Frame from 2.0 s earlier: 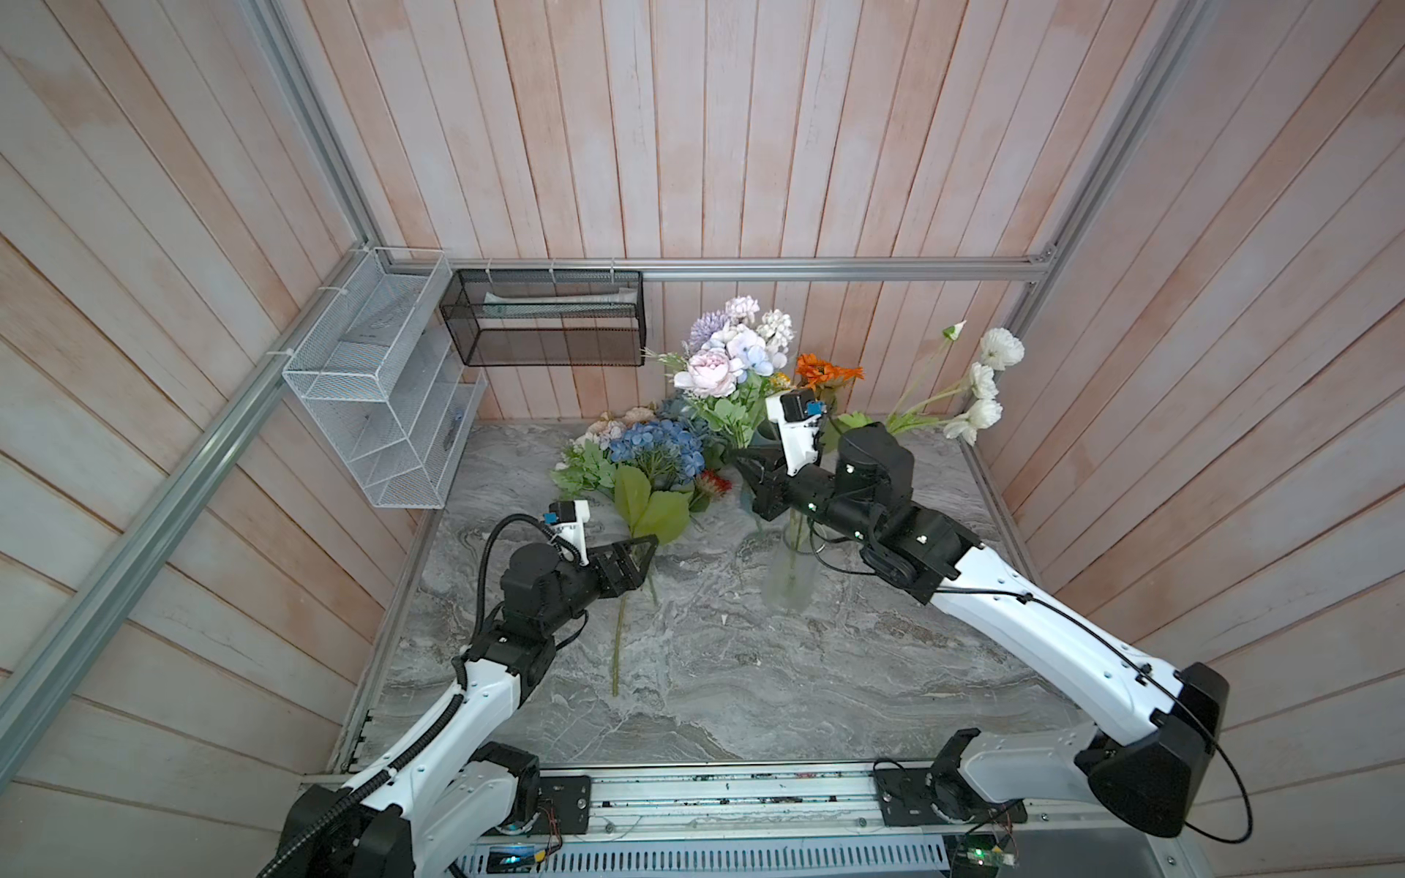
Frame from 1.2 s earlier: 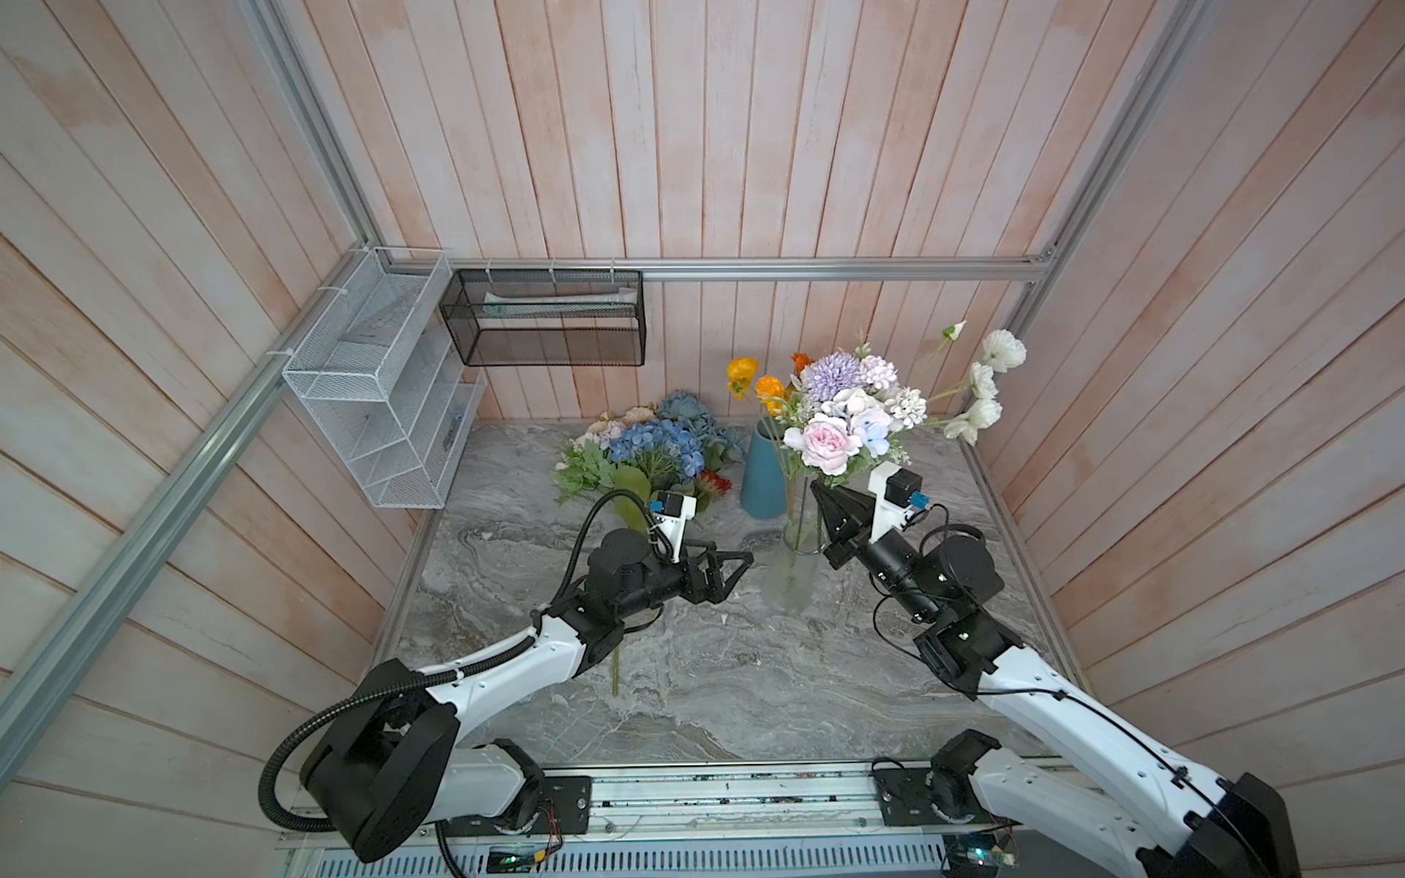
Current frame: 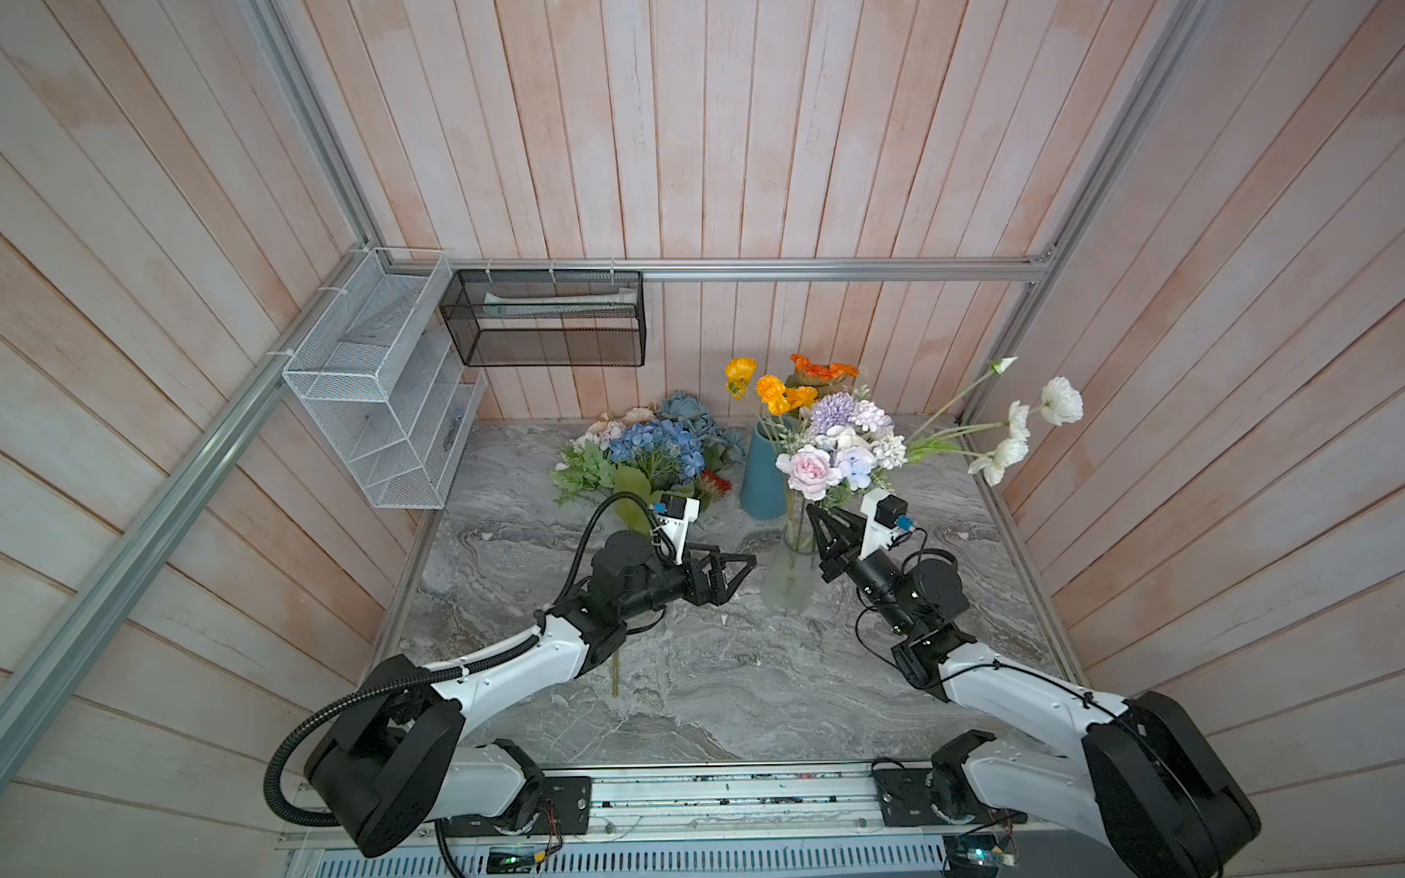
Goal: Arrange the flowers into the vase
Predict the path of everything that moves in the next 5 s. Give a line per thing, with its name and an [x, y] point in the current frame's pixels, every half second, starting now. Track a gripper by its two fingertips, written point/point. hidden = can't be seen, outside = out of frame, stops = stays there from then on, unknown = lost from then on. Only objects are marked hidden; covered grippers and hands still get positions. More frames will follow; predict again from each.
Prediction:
pink and lilac bouquet: [836, 468] [819, 503] [810, 524] stops
light blue hydrangea stem: [652, 505] [652, 505] [652, 505] [652, 505] [652, 505] [652, 505] [648, 497] [642, 483] [638, 449] [654, 394] [683, 329]
robot's left gripper: [720, 550]/[755, 561] [720, 551]/[755, 561] [705, 542]/[743, 549] [618, 519]/[660, 513] [606, 585]/[639, 579] [613, 608]/[633, 604] [627, 602]/[629, 601] [626, 591]/[628, 590] [625, 567]/[627, 567] [634, 533]/[636, 533] [656, 512]/[658, 514]
robot's right gripper: [809, 506]/[816, 502] [813, 517]/[839, 504] [815, 538]/[843, 527] [807, 574]/[839, 567] [761, 622]/[786, 610] [726, 625]/[747, 613] [709, 596]/[730, 578] [698, 555]/[720, 530] [698, 544]/[721, 517] [674, 522]/[694, 494] [642, 525]/[658, 497]

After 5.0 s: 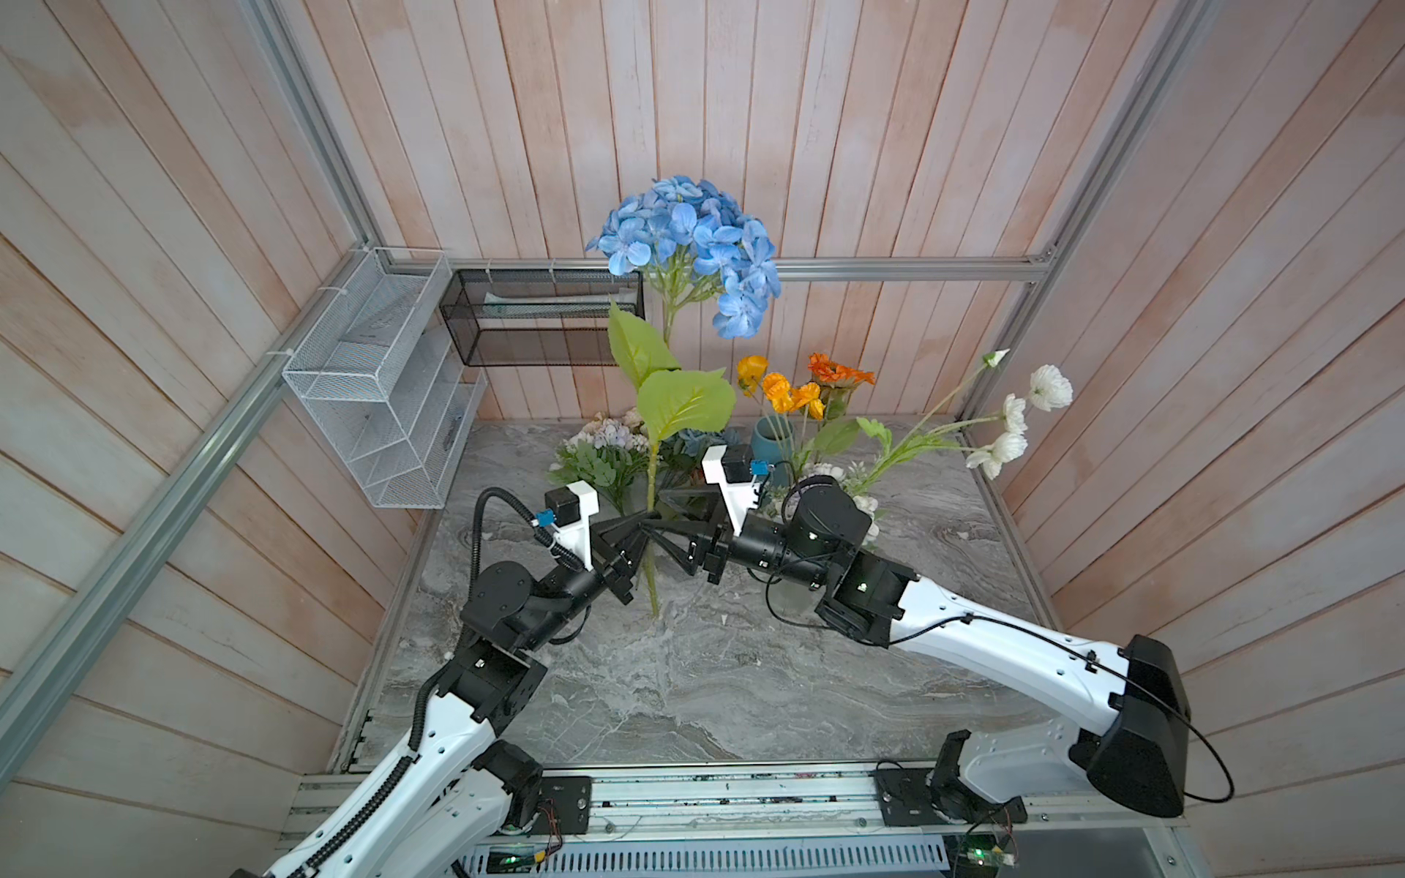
light blue hydrangea stem: [683, 329] [700, 338] [707, 340] [831, 359] [955, 395] [1021, 402] [1032, 408] [1098, 399] [1153, 408] [1139, 406] [1123, 403]
white poppy stem: [955, 439] [955, 439] [955, 439] [955, 439] [955, 439] [968, 441] [970, 443] [983, 454] stops
yellow-orange poppy stem: [784, 426] [784, 426] [784, 426] [784, 426] [784, 426] [801, 424] [804, 424] [814, 419] stops
dark orange sunflower stem: [834, 408] [834, 408] [834, 408] [834, 408] [834, 408] [852, 406] [854, 406] [867, 406] stops
robot's left gripper: [656, 512]/[658, 514] [665, 524]/[667, 527] [651, 515]/[677, 542] [667, 555]/[710, 583] [746, 563]/[792, 595] [796, 528]/[844, 562] [793, 504]/[843, 537] [778, 468]/[830, 497] [769, 456]/[820, 483] [761, 466]/[812, 494] [735, 491]/[786, 520]
robot's right gripper: [642, 525]/[658, 497] [642, 516]/[652, 499] [646, 501]/[647, 499] [736, 504]/[738, 502] [835, 524]/[838, 523] [895, 522]/[898, 521] [898, 516]/[901, 516] [922, 495]/[925, 495] [929, 473]/[932, 472] [902, 466]/[905, 466] [894, 466]/[897, 466]

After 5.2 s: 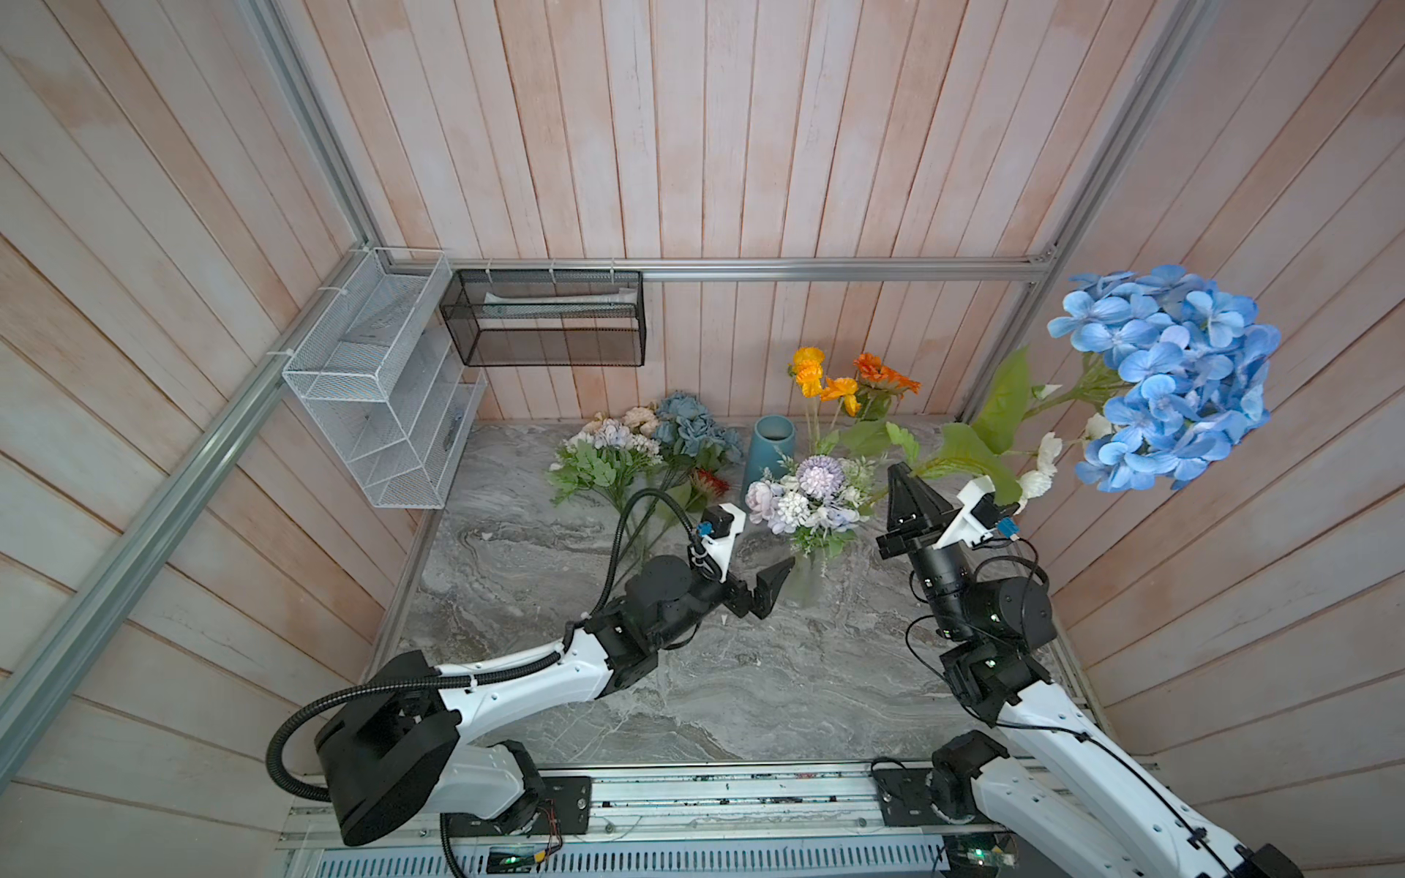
pink and lilac bouquet: [806, 509] [812, 509] [800, 497] [795, 492] [796, 490] [794, 489] [789, 489] [788, 489] [789, 487] [792, 482] [785, 470]
light blue hydrangea stem: [1115, 402] [1101, 400] [1092, 399] [1081, 393] [1082, 385] [1075, 374] [1064, 367] [1062, 367] [1090, 376] [1079, 374] [1015, 371]
clear glass vase: [801, 566] [801, 564] [784, 552] stops
white poppy stem: [988, 454] [988, 456] [974, 464] [967, 468] stops
robot's left gripper: [744, 526]/[793, 560] [791, 519]/[840, 554] [771, 487]/[822, 517] [769, 480]/[819, 508] [778, 470]/[812, 491] [763, 452]/[804, 475] [727, 469]/[780, 498] [754, 520]/[800, 547] [772, 478]/[807, 499] [779, 475]/[805, 491] [776, 463]/[802, 479]
robot's right gripper: [893, 466]/[896, 466] [889, 467]/[892, 466] [905, 471]/[907, 470] [879, 465]/[882, 464] [875, 457]/[878, 456] [865, 442]/[868, 440] [862, 438]/[864, 437] [861, 438]/[864, 437] [869, 439]/[872, 438] [870, 440]/[872, 439] [847, 442]/[850, 440]

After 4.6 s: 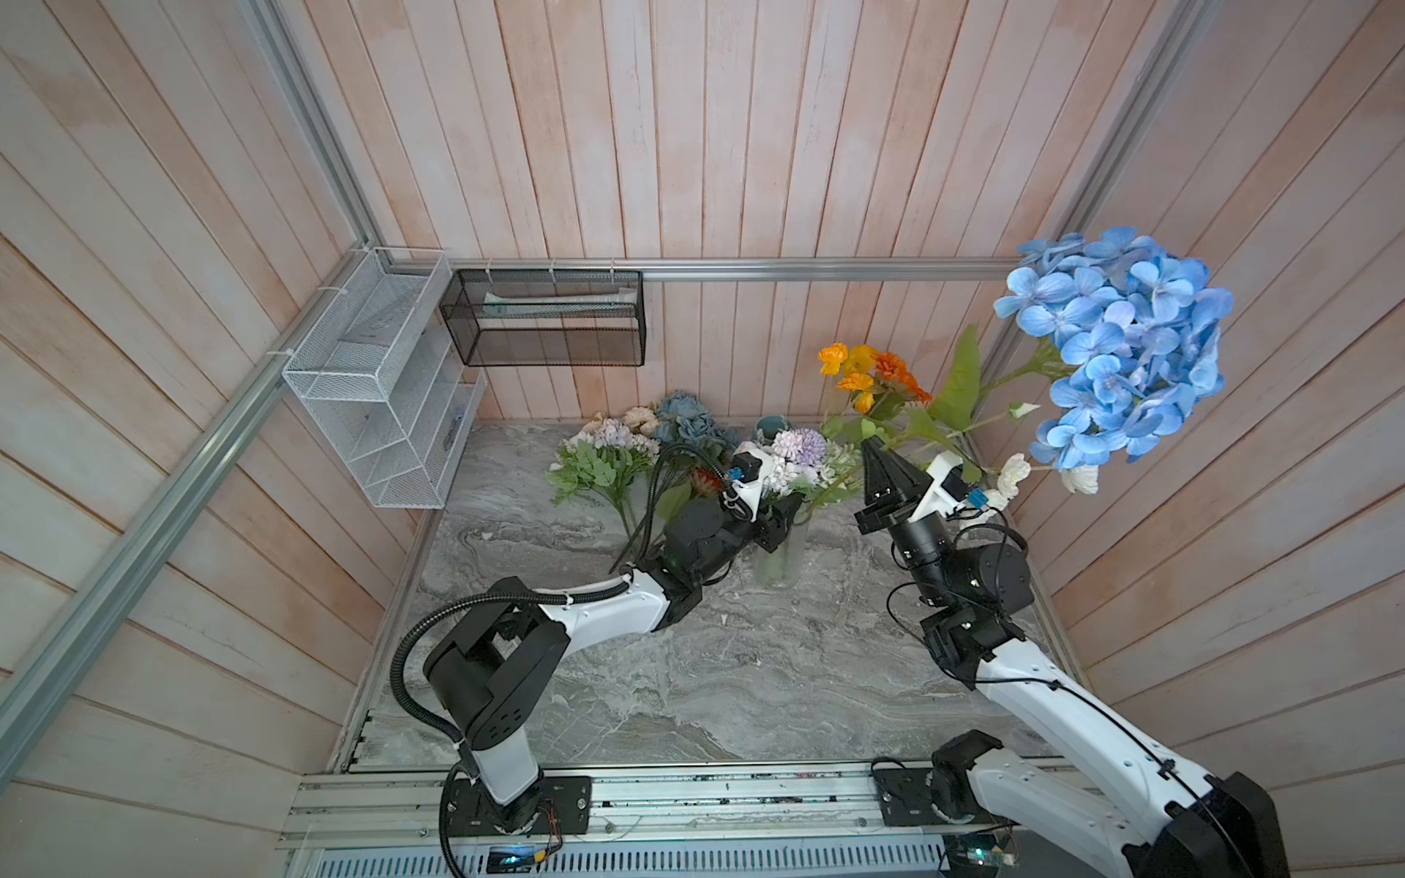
light blue hydrangea stem: [1069, 371] [1001, 371] [951, 382] [961, 435] [932, 434] [895, 428] [890, 438] [893, 444] [882, 441] stops
robot's left gripper: [779, 474]/[805, 490] [776, 462]/[802, 479] [775, 461]/[801, 477] [770, 473]/[796, 487] [769, 476]/[795, 489] [768, 478]/[793, 492] [765, 484]/[791, 498] [751, 489]/[778, 503] [727, 505]/[755, 518] [697, 510]/[746, 525] [658, 515]/[709, 520]
robot's right gripper: [866, 441]/[869, 440] [842, 443]/[844, 442] [827, 462]/[829, 461] [821, 473]/[832, 468] [832, 473]/[836, 472] [805, 481]/[809, 480] [804, 487]/[828, 476] [820, 475]/[849, 463] [822, 470]/[828, 467] [804, 495]/[834, 482] [789, 574]/[834, 552]

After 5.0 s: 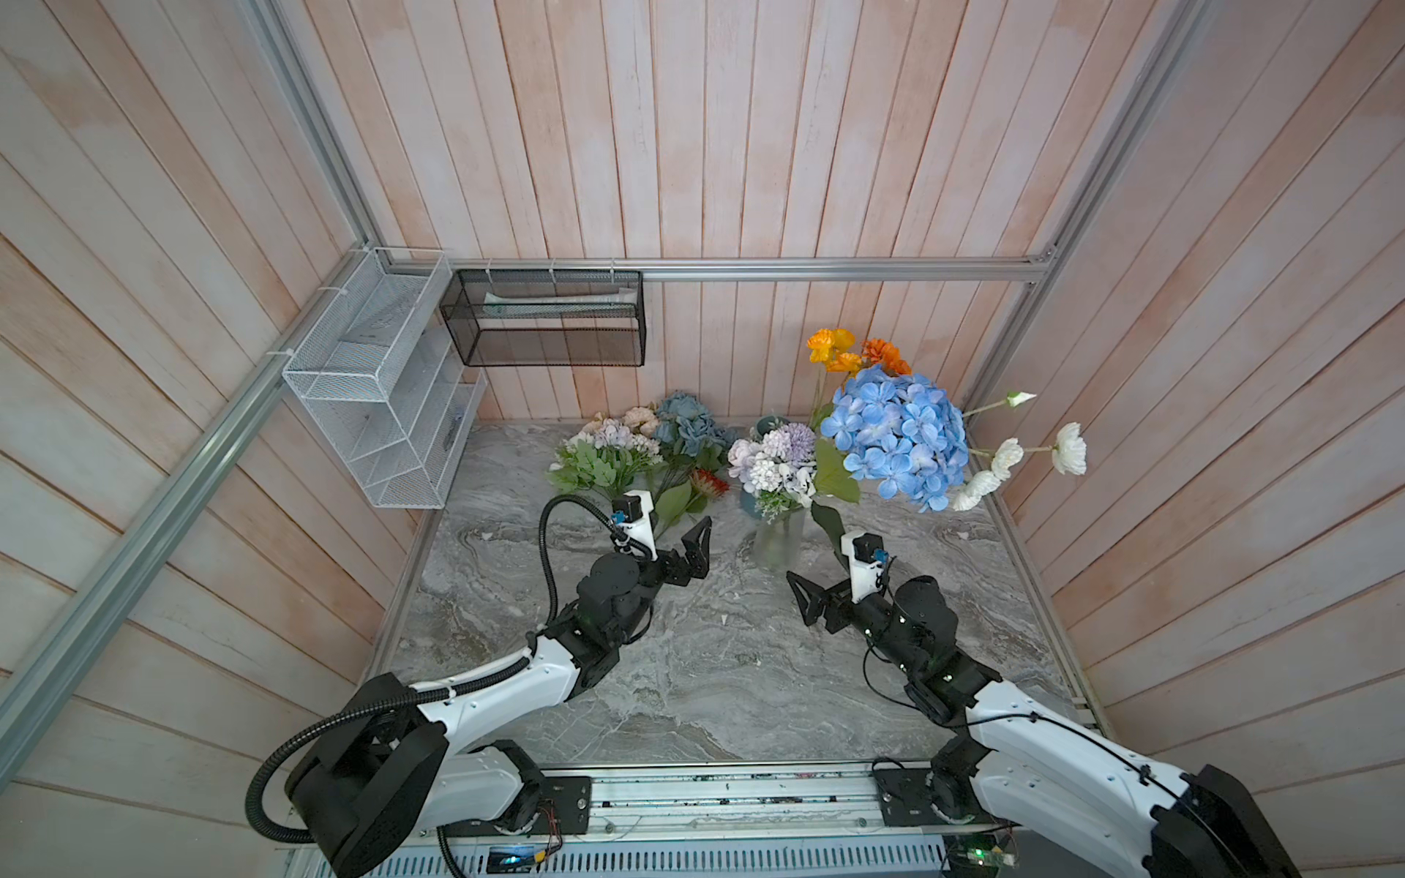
pink and lilac bouquet: [775, 476] [773, 472] [771, 467] [769, 462] [768, 461] [768, 459] [796, 466] [867, 453] [878, 437] [873, 420] [869, 410]
light blue hydrangea stem: [882, 450] [870, 442] [855, 443] [838, 449] [834, 450] [836, 448] [866, 458] [953, 445] [954, 426] [930, 407] [915, 395]
clear glass vase: [775, 533] [773, 530] [772, 527] [771, 523] [771, 521] [771, 518] [797, 523] [851, 512] [861, 495] [859, 478] [858, 468]
white poppy stem: [955, 459] [950, 459] [940, 469] [925, 486] [922, 489] [927, 479] [958, 496] [1040, 499] [1035, 481] [1005, 460] [988, 448]
yellow-orange poppy stem: [825, 389] [827, 387] [831, 386] [837, 386] [839, 386] [839, 385] [876, 393] [966, 397] [975, 384] [963, 368] [955, 358]
dark orange sunflower stem: [867, 391] [866, 389] [869, 393] [877, 400] [878, 402] [876, 400] [913, 410] [1001, 420] [1011, 407] [999, 389] [992, 378]
robot's left gripper: [658, 515]/[709, 520] [653, 522]/[703, 526] [652, 527]/[701, 531] [664, 532]/[712, 538] [675, 525]/[723, 532] [668, 520]/[716, 526] [648, 523]/[698, 528] [618, 529]/[667, 526] stops
robot's right gripper: [789, 574]/[834, 552] [775, 544]/[820, 523] [766, 519]/[811, 498] [765, 535]/[808, 508] [748, 511]/[789, 483] [747, 493]/[781, 473] [770, 495]/[800, 479] [847, 483]/[880, 478] [841, 449]/[875, 444] [839, 436]/[883, 432] [846, 451]/[895, 446]

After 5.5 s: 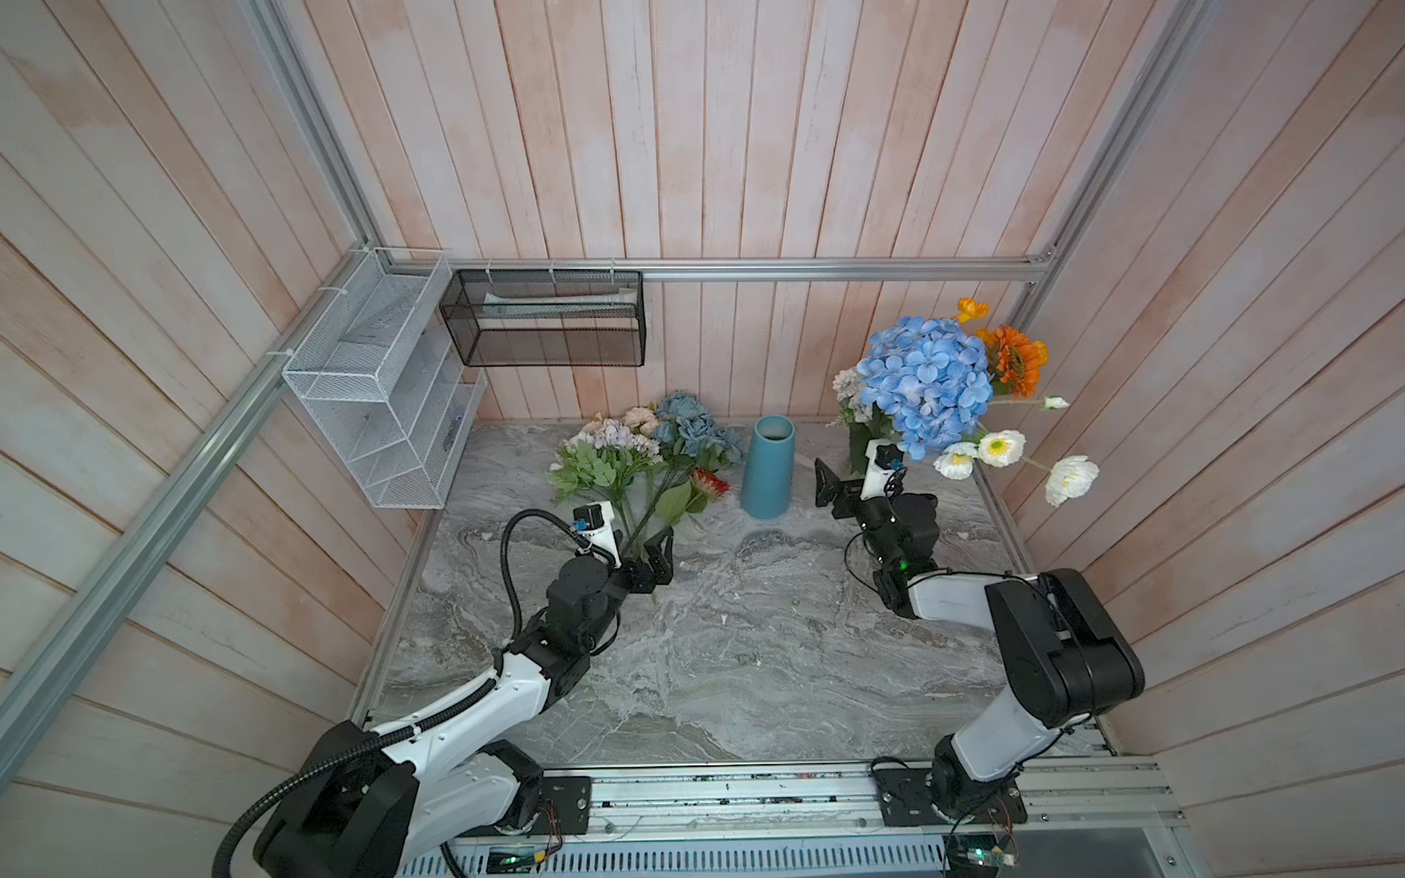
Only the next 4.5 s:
teal vase: [766, 468] [766, 468] [766, 468] [772, 477] [777, 512] [774, 564] [782, 582] stops
robot's left gripper: [622, 532]/[670, 530] [593, 531]/[641, 523] [570, 528]/[617, 517] [548, 532]/[594, 515] [546, 547]/[587, 527] [573, 555]/[613, 541] [581, 560]/[621, 547] [587, 550]/[629, 539] [606, 535]/[639, 531] [619, 549]/[638, 548]
robot's right gripper: [817, 462]/[864, 456] [762, 476]/[807, 461] [749, 440]/[793, 425] [745, 436]/[780, 422] [766, 487]/[804, 470] [757, 540]/[795, 517] [759, 559]/[797, 536] [761, 560]/[808, 531] [783, 531]/[835, 503] [828, 482]/[880, 476]

